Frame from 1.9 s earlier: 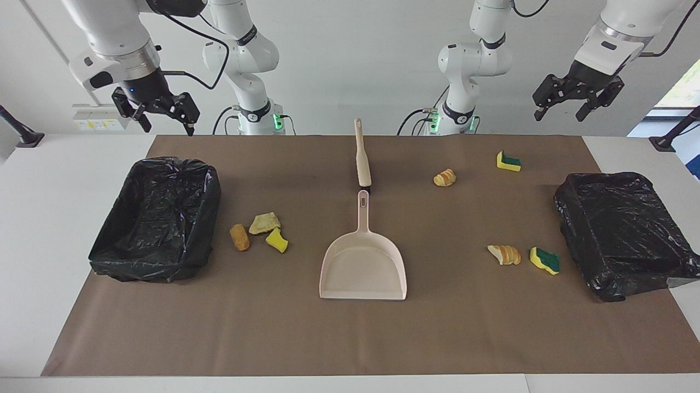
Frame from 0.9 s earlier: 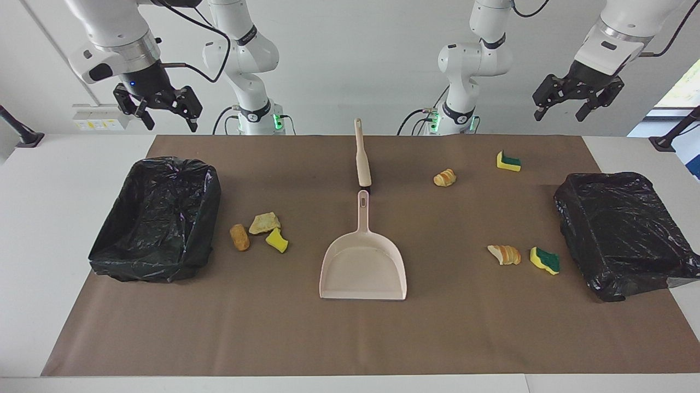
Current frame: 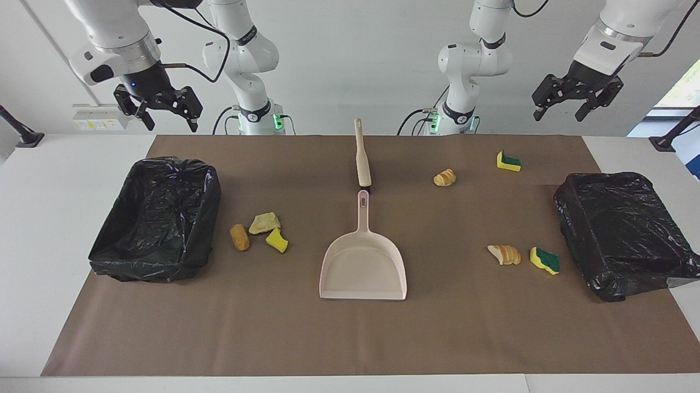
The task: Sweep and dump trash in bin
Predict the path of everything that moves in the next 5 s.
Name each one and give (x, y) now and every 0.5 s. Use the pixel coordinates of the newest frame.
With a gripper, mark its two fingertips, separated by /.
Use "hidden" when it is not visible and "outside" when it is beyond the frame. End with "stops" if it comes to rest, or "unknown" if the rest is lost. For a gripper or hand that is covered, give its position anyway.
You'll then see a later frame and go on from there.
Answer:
beige hand brush: (362, 158) (362, 158) (362, 158) (362, 158) (362, 158) (362, 158) (362, 159) (363, 162) (383, 167) (450, 161) (498, 151)
robot's left gripper: (536, 118)/(575, 118) (529, 118)/(567, 118) (460, 130)/(496, 131) (391, 131)/(423, 132) (354, 129)/(381, 132) (347, 137)/(372, 139) (349, 136)/(370, 138) (358, 141)/(365, 141) (395, 143)/(403, 142) (445, 136)/(451, 131) (471, 134)/(477, 128)
robot's right gripper: (154, 128)/(194, 130) (154, 128)/(193, 130) (154, 128)/(193, 130) (154, 128)/(193, 130) (151, 127)/(191, 129) (151, 127)/(191, 129) (162, 130)/(202, 130) (165, 131)/(204, 131) (185, 130)/(224, 131) (261, 164)/(296, 169) (319, 203)/(351, 209)

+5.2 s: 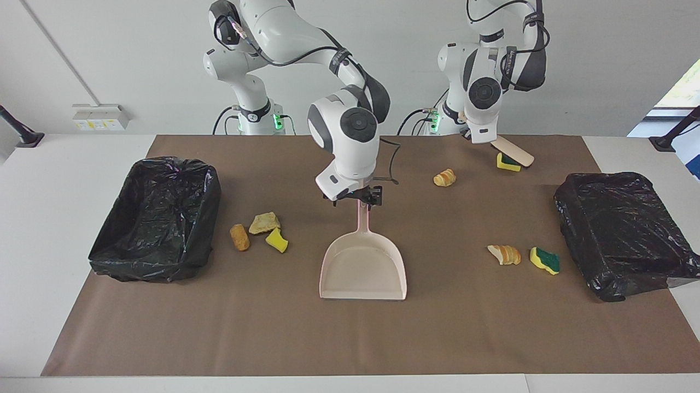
pink dustpan: (363, 259) (363, 259) (363, 259) (362, 259) (354, 252) (330, 218) (334, 212) (341, 206) (345, 207) stops
beige hand brush: (507, 148) (511, 142) (510, 148) (507, 173) (505, 201) (518, 224) (552, 239) (556, 247) (536, 245) (483, 224) (465, 204)
yellow-green sponge: (509, 163) (509, 163) (509, 166) (510, 192) (502, 221) (496, 239) (501, 240) (501, 240) (494, 238) (468, 228) (465, 223)
yellow-green sponge: (545, 260) (545, 260) (545, 260) (545, 260) (545, 260) (545, 260) (544, 260) (543, 260) (523, 257) (473, 245) (468, 233)
striped croissant piece: (504, 254) (504, 254) (504, 254) (504, 254) (504, 255) (502, 258) (503, 258) (503, 258) (493, 257) (452, 252) (452, 252)
robot's left gripper: (475, 131)/(480, 125) (480, 126)/(484, 120) (481, 141)/(486, 135) (481, 171)/(486, 166) (471, 186)/(478, 183) (506, 192)/(515, 191) (546, 209)/(556, 208) (544, 214)/(554, 214) (498, 211)/(507, 211) (476, 192)/(485, 192) (458, 167)/(467, 168)
robot's right gripper: (336, 204)/(367, 208) (348, 212)/(378, 212) (351, 210)/(376, 211) (358, 208)/(368, 208) (328, 192)/(339, 191) (288, 174)/(297, 169) (277, 194)/(282, 185) (293, 197)/(295, 189) (297, 195)/(300, 188) stops

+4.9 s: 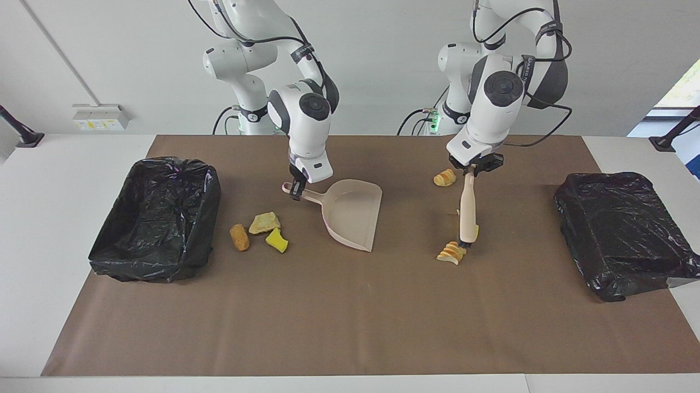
beige hand brush: (468, 206) (454, 193) (444, 172) (453, 152) (463, 167) (478, 190) (502, 199) (491, 199) (444, 205) (388, 195) (376, 198)
yellow-green sponge: (467, 225) (458, 216) (442, 211) (439, 190) (439, 199) (435, 217) (435, 217) (435, 217) (416, 212) (356, 200) (343, 203)
yellow-green sponge: (470, 235) (462, 226) (467, 211) (467, 211) (467, 211) (474, 224) (474, 224) (472, 224) (432, 223) (371, 212) (356, 218)
small croissant piece: (444, 178) (444, 178) (444, 178) (446, 179) (454, 187) (462, 206) (462, 206) (460, 206) (432, 204) (383, 199) (364, 200)
robot's left gripper: (463, 172)/(472, 172) (455, 154)/(463, 157) (466, 140)/(472, 145) (474, 133)/(479, 138) (487, 155)/(492, 161) (501, 167)/(508, 172) (504, 165)/(513, 166) (481, 171)/(489, 170) (438, 177)/(446, 177) (387, 167)/(394, 169) (372, 168)/(380, 170)

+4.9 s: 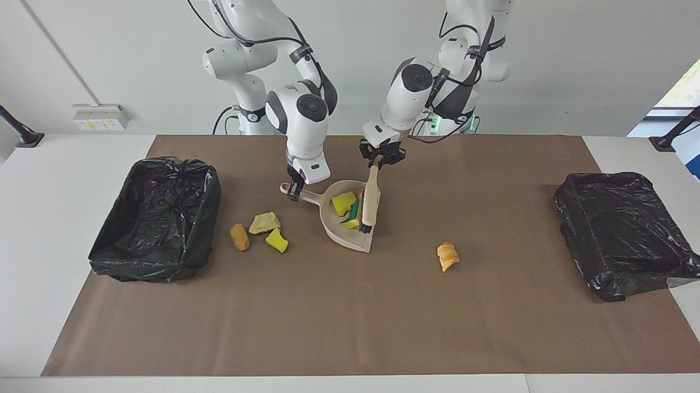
pink dustpan: (345, 213) (345, 213) (345, 213) (345, 213) (345, 213) (345, 213) (345, 213) (345, 213) (344, 214) (314, 217) (273, 216)
beige hand brush: (371, 195) (393, 205) (451, 228) (481, 247) (451, 248) (390, 222) (372, 208) (393, 207) (407, 198) (396, 182) (379, 161)
yellow-green sponge: (343, 203) (343, 203) (343, 203) (343, 203) (343, 203) (343, 202) (340, 199) (340, 199) (339, 199) (311, 201) (272, 199)
yellow-green sponge: (353, 216) (365, 224) (365, 224) (364, 224) (364, 224) (359, 221) (346, 212) (345, 211) (344, 211) (314, 213) (272, 212)
small croissant piece: (364, 200) (364, 202) (364, 202) (364, 202) (364, 202) (363, 201) (359, 198) (360, 199) (359, 200) (333, 202) (296, 201)
striped croissant piece: (447, 257) (447, 257) (447, 257) (447, 257) (434, 251) (375, 226) (350, 221) (346, 221) (345, 222) (316, 225) (275, 224)
robot's left gripper: (370, 166)/(378, 168) (390, 173)/(398, 175) (439, 192)/(447, 192) (488, 218)/(497, 219) (452, 217)/(460, 220) (393, 190)/(401, 193) (375, 176)/(382, 179) (393, 177)/(401, 179) (402, 167)/(410, 168) (391, 156)/(399, 155) (371, 136)/(379, 136)
robot's right gripper: (295, 200)/(298, 193) (295, 200)/(298, 193) (295, 200)/(298, 193) (295, 200)/(298, 193) (294, 200)/(298, 193) (294, 200)/(297, 193) (294, 200)/(297, 193) (294, 200)/(297, 193) (294, 201)/(297, 193) (273, 204)/(278, 196) (214, 199)/(221, 190)

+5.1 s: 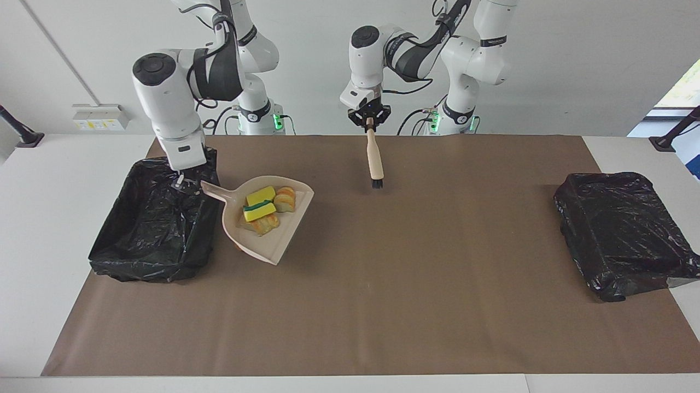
pink dustpan: (260, 214) (224, 197) (169, 182) (141, 178) (116, 184) (117, 195) (117, 195) (106, 190) (107, 178) (169, 198) (256, 218)
yellow-green sponge: (260, 196) (225, 180) (175, 165) (145, 162) (121, 167) (123, 183) (141, 188) (157, 203) (155, 205) hidden (154, 205)
yellow-green sponge: (259, 210) (222, 194) (166, 178) (140, 174) (120, 180) (135, 198) (179, 210) (186, 211) (186, 211) hidden (186, 211)
small croissant piece: (284, 199) (249, 182) (198, 168) (170, 166) (147, 171) (147, 183) (168, 188) (187, 193) (188, 193) hidden (188, 193)
striped croissant piece: (262, 223) (226, 206) (170, 191) (142, 187) (122, 193) (137, 209) (167, 222) (170, 223) (170, 223) hidden (170, 223)
robot's left gripper: (366, 132)/(373, 131) (360, 132)/(367, 131) (359, 132)/(366, 132) (355, 134)/(372, 133) (358, 141)/(385, 142) (403, 149)/(435, 151) (449, 137)/(485, 140) (477, 122)/(515, 125) (503, 124)/(542, 127) (520, 123)/(559, 126) (531, 118)/(569, 119)
robot's right gripper: (203, 196)/(209, 188) (167, 183)/(174, 174) (116, 165)/(124, 157) (83, 155)/(92, 147) (45, 160)/(53, 152) (44, 173)/(51, 164) (44, 170)/(51, 161) (30, 163)/(37, 154) (34, 137)/(46, 130) (128, 146)/(142, 142) (241, 162)/(254, 161)

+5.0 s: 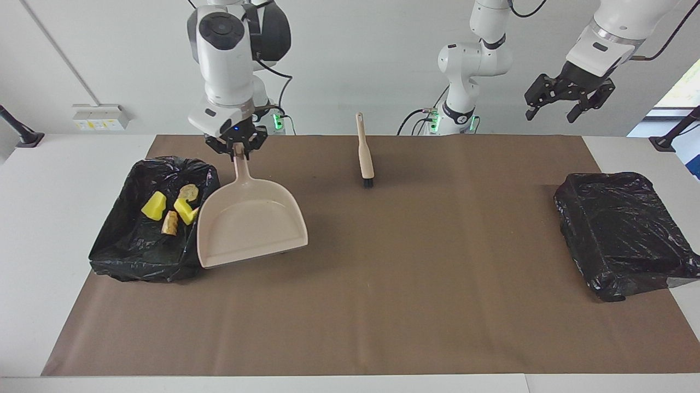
pink dustpan: (250, 216) (332, 239) (384, 252) stops
beige hand brush: (365, 154) (365, 154) hidden hidden hidden (365, 154) (365, 154) (365, 154) (365, 154) (356, 153) (322, 151)
robot's left gripper: (531, 118)/(569, 119) (533, 119)/(572, 120) (534, 121)/(573, 122) (533, 120)/(572, 121) (535, 120)/(574, 120) (532, 124)/(571, 125) (486, 158)/(525, 161) (419, 191)/(454, 196) (374, 203)/(404, 209) (366, 212)/(396, 217) (373, 218)/(392, 221)
robot's right gripper: (234, 160)/(246, 158) (322, 185)/(334, 185) (372, 202)/(382, 201) (369, 204)/(386, 203) (347, 189)/(377, 186) (329, 135)/(359, 131) (337, 119)/(363, 114) (348, 127)/(373, 124) (354, 129)/(376, 128) (358, 128)/(365, 128) (319, 116)/(326, 117)

